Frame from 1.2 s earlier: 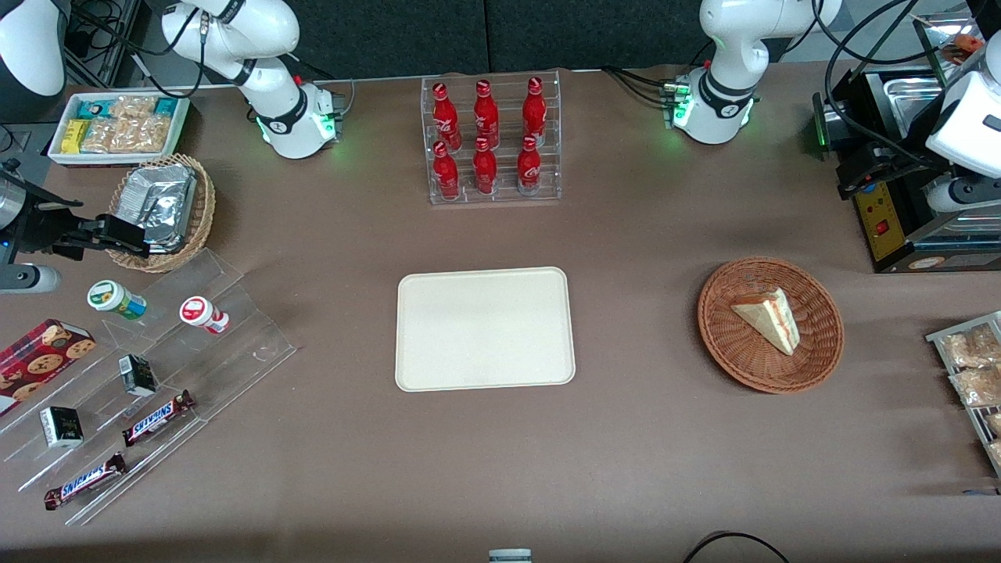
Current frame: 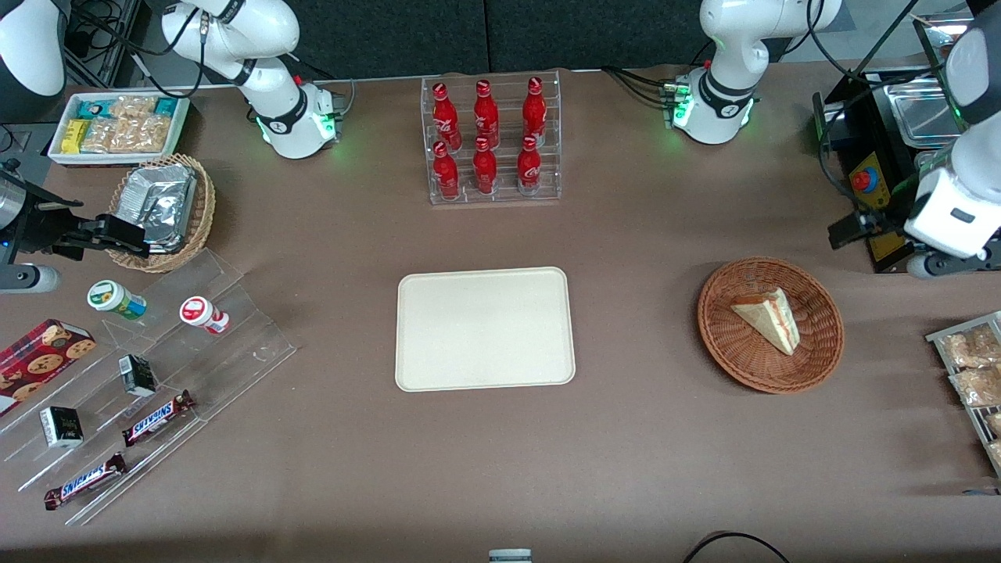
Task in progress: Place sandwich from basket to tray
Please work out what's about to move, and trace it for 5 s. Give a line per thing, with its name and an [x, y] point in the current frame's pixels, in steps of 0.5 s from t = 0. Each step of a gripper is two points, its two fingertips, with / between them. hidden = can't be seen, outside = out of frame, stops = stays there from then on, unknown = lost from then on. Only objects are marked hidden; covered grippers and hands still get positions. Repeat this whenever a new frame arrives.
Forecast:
wedge sandwich: [770, 319] [770, 319] [770, 319] [770, 319] [770, 320] [770, 312] [749, 290] [679, 287] [586, 299] [521, 309] [515, 311]
gripper: [835, 242]/[894, 230] [803, 277]/[847, 254] [781, 294]/[813, 268] [762, 313]/[786, 287] [755, 321]/[774, 299] [764, 309]/[772, 300] [746, 271]/[754, 265] [656, 256]/[666, 252] [540, 267]/[550, 266] [516, 296]/[525, 295] [507, 300]/[517, 299]

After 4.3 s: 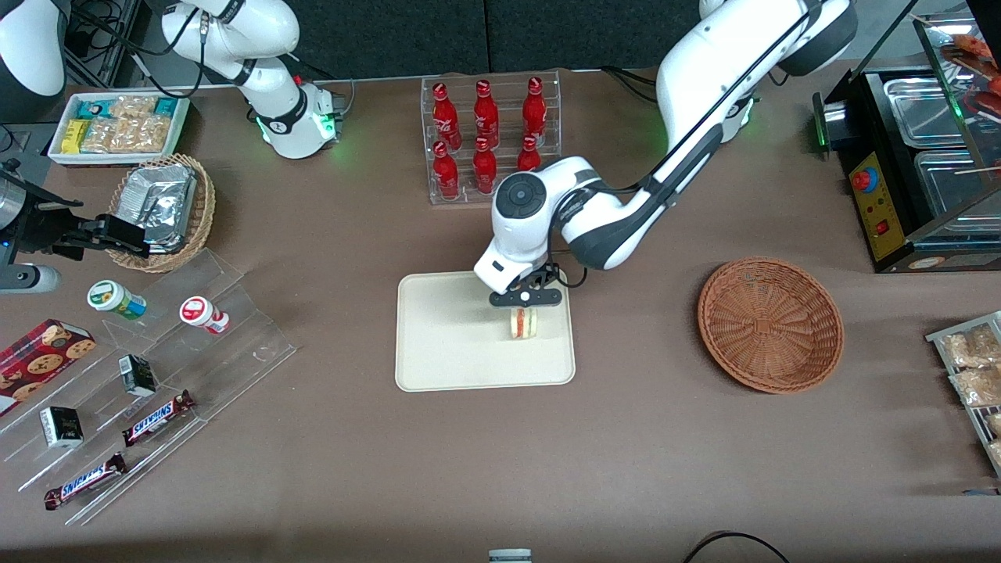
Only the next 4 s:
gripper: [519, 290]/[528, 290] [512, 300]/[521, 299] [498, 300]/[525, 297] [492, 291]/[536, 282] [517, 259]/[567, 242] [645, 225]/[704, 205] [739, 210]/[804, 195] [840, 188]/[908, 179] [855, 165]/[922, 157]

